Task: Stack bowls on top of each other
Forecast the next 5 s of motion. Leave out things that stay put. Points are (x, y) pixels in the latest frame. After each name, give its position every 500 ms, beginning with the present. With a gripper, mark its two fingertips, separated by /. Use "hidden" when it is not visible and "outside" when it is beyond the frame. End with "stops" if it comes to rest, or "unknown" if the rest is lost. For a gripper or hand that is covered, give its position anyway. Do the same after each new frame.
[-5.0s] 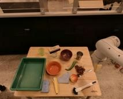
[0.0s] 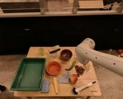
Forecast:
robot's right gripper: (87, 71)/(76, 61) (87, 70)/(75, 61) (86, 69)/(74, 60) (85, 68)/(73, 61) (85, 68)/(73, 61) (85, 67)/(72, 60) (84, 66)/(72, 60) (85, 65)/(71, 60) (84, 65)/(71, 60) (84, 64)/(71, 60) (84, 63)/(71, 60)

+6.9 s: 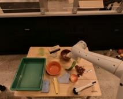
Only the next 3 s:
robot's right gripper: (78, 63)/(67, 57) (77, 63)/(66, 57) (77, 63)/(67, 57) (77, 62)/(67, 57) (76, 62)/(68, 57) (73, 60)/(70, 59) (72, 60)/(71, 60)

